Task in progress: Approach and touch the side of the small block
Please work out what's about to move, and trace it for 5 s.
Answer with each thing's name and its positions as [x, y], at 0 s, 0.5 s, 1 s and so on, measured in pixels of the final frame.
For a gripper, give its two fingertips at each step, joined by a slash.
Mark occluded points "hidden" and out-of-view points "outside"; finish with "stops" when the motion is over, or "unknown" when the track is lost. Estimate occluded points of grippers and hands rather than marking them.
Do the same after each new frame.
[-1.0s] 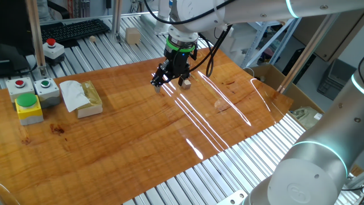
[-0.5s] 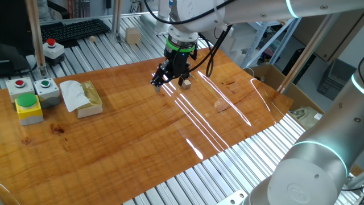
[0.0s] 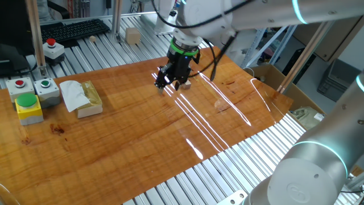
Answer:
gripper: [160, 93]/[175, 90] [164, 93]/[169, 92] [163, 91]/[163, 91] [158, 87]/[158, 87] [156, 83]/[156, 83] [159, 80]/[159, 80] [164, 81]/[164, 81] [167, 83]/[167, 83] stops

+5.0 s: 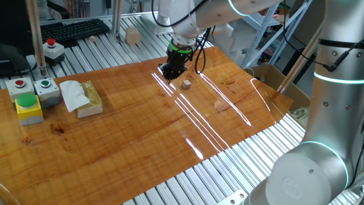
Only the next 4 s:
gripper: [167, 84]/[167, 84] [167, 84]/[167, 84] [168, 84]/[168, 84] [171, 83]/[171, 83] [175, 83]/[175, 83] [179, 82]/[179, 82] stops

